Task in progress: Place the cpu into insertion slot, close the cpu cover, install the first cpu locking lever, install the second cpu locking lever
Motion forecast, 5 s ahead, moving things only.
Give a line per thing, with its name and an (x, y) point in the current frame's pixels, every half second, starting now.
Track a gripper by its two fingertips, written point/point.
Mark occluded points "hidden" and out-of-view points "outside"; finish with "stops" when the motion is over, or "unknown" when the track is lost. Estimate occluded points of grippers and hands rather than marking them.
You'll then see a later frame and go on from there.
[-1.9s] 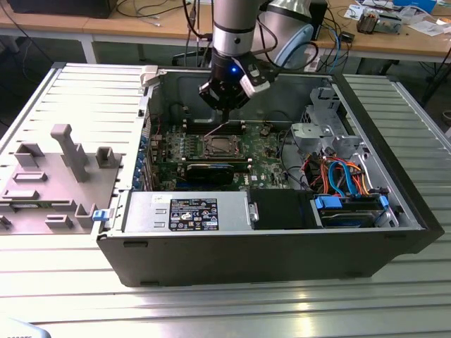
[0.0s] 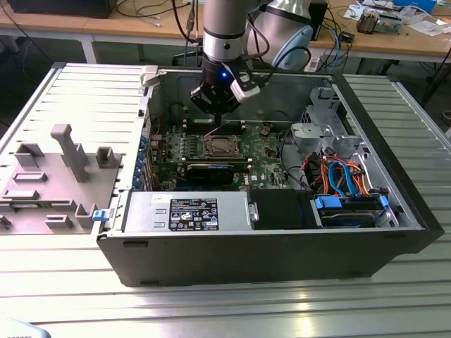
gripper: (217, 125)/(217, 125) (216, 128)/(216, 128) (216, 131)/(216, 131) (217, 133)/(217, 133) (219, 134)/(219, 134) (220, 135)/(220, 135) (222, 135)/(222, 135) (223, 135)/(223, 135) (225, 135)/(225, 135) (225, 134)/(225, 134) (225, 131)/(225, 131)

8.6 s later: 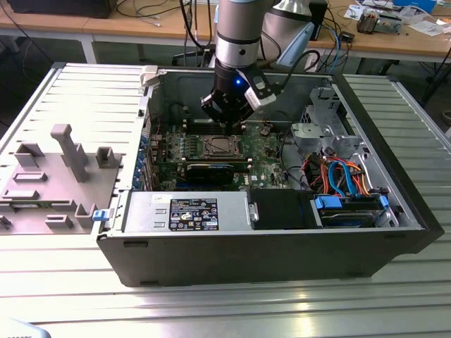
gripper: (227, 134)/(227, 134) (228, 136)/(227, 136) (228, 137)/(227, 137) (228, 138)/(227, 138) (228, 139)/(228, 139) (228, 140)/(228, 140) (228, 141)/(228, 141) (228, 142)/(228, 142) stops

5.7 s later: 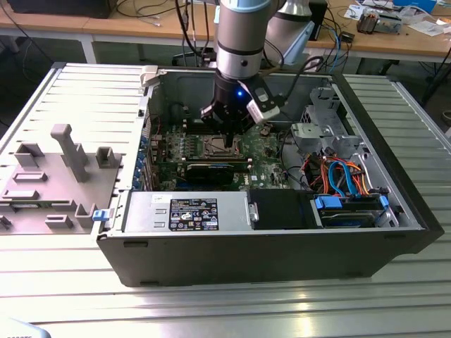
gripper: (228, 145)/(228, 145) (229, 146)/(228, 146) (229, 147)/(228, 147) (229, 147)/(228, 147) (228, 144)/(228, 144) (229, 143)/(228, 143) (229, 148)/(228, 149) (224, 151)/(224, 151) (218, 152)/(218, 152) (215, 154)/(215, 154) (212, 156)/(212, 156)

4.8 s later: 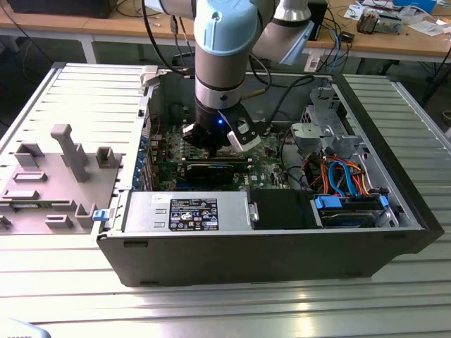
gripper: (213, 155)/(213, 155) (210, 157)/(210, 157) (207, 157)/(206, 157) (205, 157)/(205, 157) (203, 157)/(203, 157) (203, 155)/(202, 155) (208, 152)/(208, 152) (214, 149)/(214, 149) (219, 146)/(219, 146) (220, 144)/(220, 144) (222, 143)/(222, 143)

